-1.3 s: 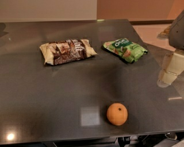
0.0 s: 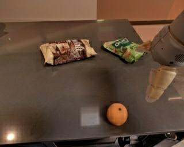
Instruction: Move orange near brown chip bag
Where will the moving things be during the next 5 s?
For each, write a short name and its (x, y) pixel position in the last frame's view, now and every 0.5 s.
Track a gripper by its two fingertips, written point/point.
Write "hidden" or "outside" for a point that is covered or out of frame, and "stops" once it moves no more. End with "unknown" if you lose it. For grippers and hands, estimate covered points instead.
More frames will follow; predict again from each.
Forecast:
orange: (117, 114) (117, 114) (117, 114) (117, 114) (117, 114) (116, 112) (114, 105) (108, 85) (102, 71) (96, 65) (90, 60)
robot gripper: (136, 50)/(149, 101) (124, 63)/(143, 116) (112, 77)/(137, 131) (109, 84)/(133, 133) (106, 92)/(129, 136) (108, 99)/(122, 127) (108, 96)/(118, 117) (104, 77)/(110, 96) (100, 64)/(103, 82) (95, 58)/(96, 74) (90, 54)/(89, 69)

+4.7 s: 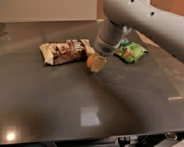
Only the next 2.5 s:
orange: (94, 62) (89, 60) (87, 59) (86, 60) stops
robot gripper: (93, 57)/(93, 72) (89, 54)/(88, 69) (87, 54)/(85, 68) (86, 55)/(84, 69) (87, 52)/(81, 73) (87, 49)/(78, 77)

